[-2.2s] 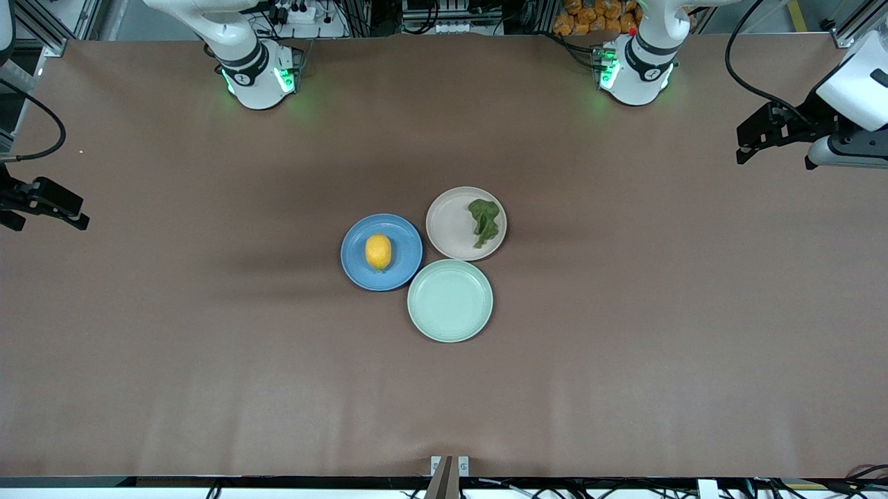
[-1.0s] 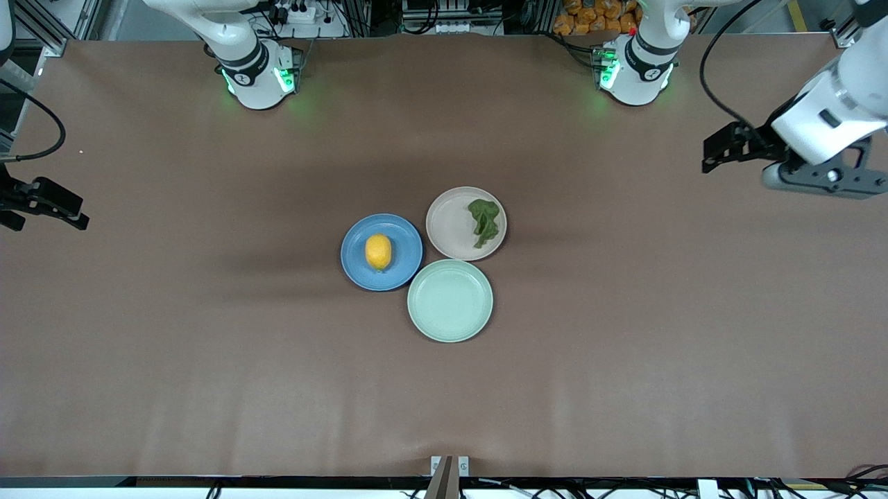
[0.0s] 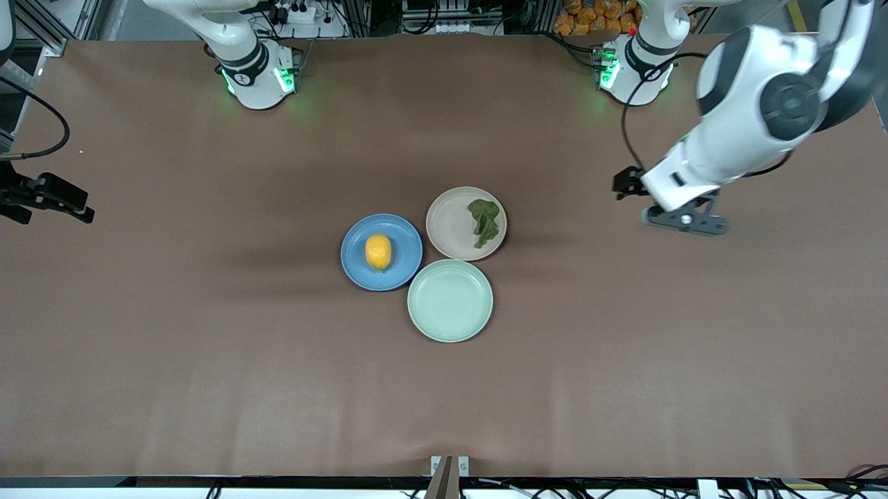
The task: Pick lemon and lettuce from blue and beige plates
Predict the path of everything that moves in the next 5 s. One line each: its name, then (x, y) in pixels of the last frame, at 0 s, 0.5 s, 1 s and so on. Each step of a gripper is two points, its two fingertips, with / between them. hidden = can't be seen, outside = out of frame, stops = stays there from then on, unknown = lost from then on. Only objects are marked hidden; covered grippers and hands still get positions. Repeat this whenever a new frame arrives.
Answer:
robot's left gripper: (618, 197)/(664, 205) (551, 206)/(593, 209) (507, 211)/(545, 210) (491, 212)/(527, 210) (478, 215)/(513, 212) (470, 219)/(505, 215) (465, 221)/(500, 216) (466, 221)/(498, 217) (478, 222)/(486, 221) (478, 228)/(480, 227) (489, 237)/(491, 236)
robot's right gripper: (32, 219)/(90, 218) (42, 212)/(99, 211) (101, 206)/(155, 200) (180, 217)/(230, 209) (235, 224)/(283, 220) (299, 233)/(342, 228) (333, 234)/(373, 228) (342, 245)/(380, 240) (346, 250)/(384, 247) (357, 253)/(393, 251) (360, 256)/(395, 253)

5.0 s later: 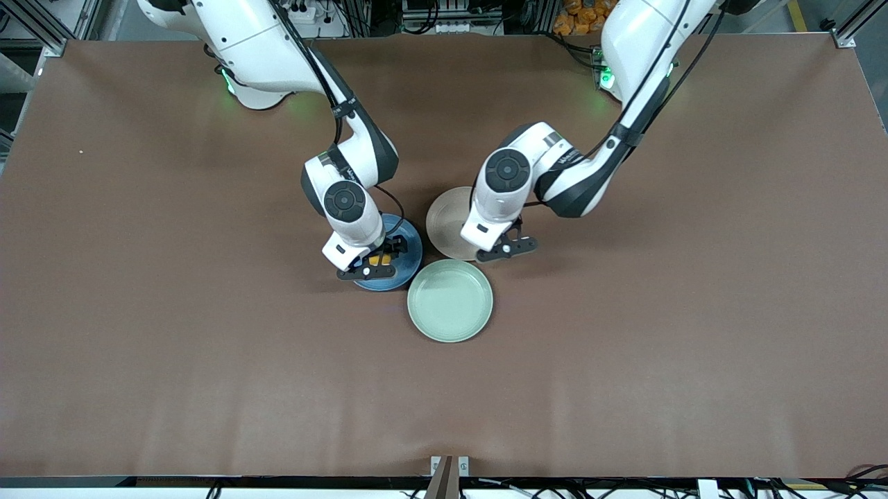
yellow lemon: (379, 252) (379, 252) (379, 252) (379, 252) (379, 252) (365, 258) (334, 266) (298, 273) (254, 280) (214, 282) (208, 282)
green lettuce leaf: hidden hidden hidden (589, 287) (619, 297) (611, 308) (605, 311) stops
robot's left gripper: (488, 236)/(489, 235) (519, 256)/(521, 256) (552, 271)/(553, 270) (591, 286)/(593, 286) (625, 297)/(626, 296) (623, 302)/(637, 299) (614, 303)/(651, 295) (611, 289)/(648, 278) (613, 277)/(651, 266) (615, 277)/(654, 267) (620, 277)/(660, 268)
robot's right gripper: (360, 256)/(395, 253) (362, 254)/(397, 252) (364, 255)/(399, 253) (367, 256)/(399, 254) (369, 250)/(390, 249) (357, 254)/(379, 253) (332, 265)/(355, 266) (290, 276)/(314, 276) (249, 284)/(272, 282) (206, 286)/(228, 282) (205, 285)/(227, 282)

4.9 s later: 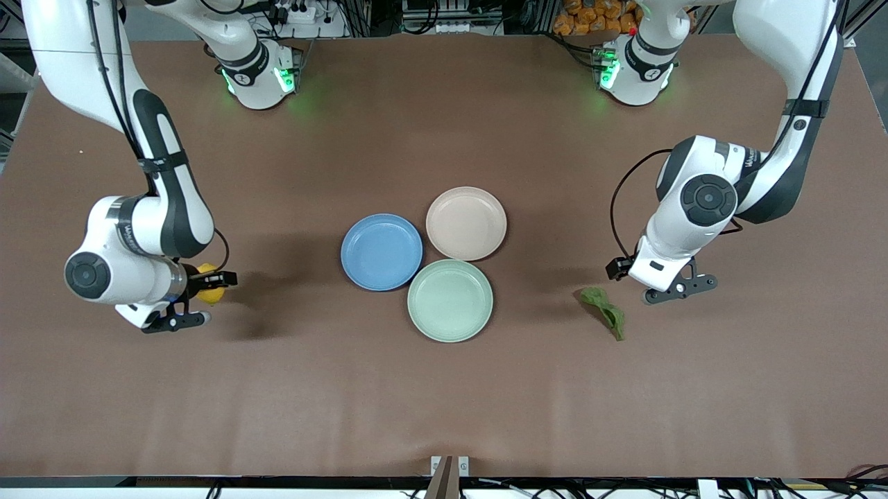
robot's left gripper: (619, 277)/(659, 267) (625, 276)/(667, 267) (635, 251)/(678, 245) (644, 239)/(687, 232) (669, 241)/(716, 236) (691, 223)/(744, 219) (693, 197)/(751, 195) (701, 167)/(762, 167) (705, 160)/(765, 160) stops
robot's right gripper: (205, 286)/(227, 283) (205, 282)/(227, 279) (207, 283)/(228, 280) (209, 285)/(230, 282) (197, 288)/(233, 283) (184, 292)/(221, 286) (164, 295)/(203, 289) (140, 288)/(181, 283) (122, 269)/(166, 266) (98, 236)/(144, 232) (64, 208)/(114, 205)

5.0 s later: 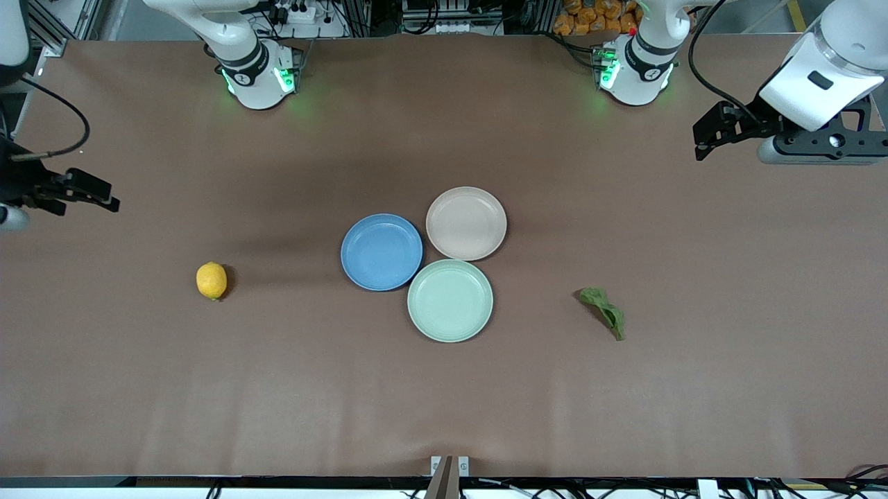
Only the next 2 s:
robot's right gripper: (66, 210)/(116, 206) (44, 200)/(98, 197) (27, 194)/(85, 190) stops

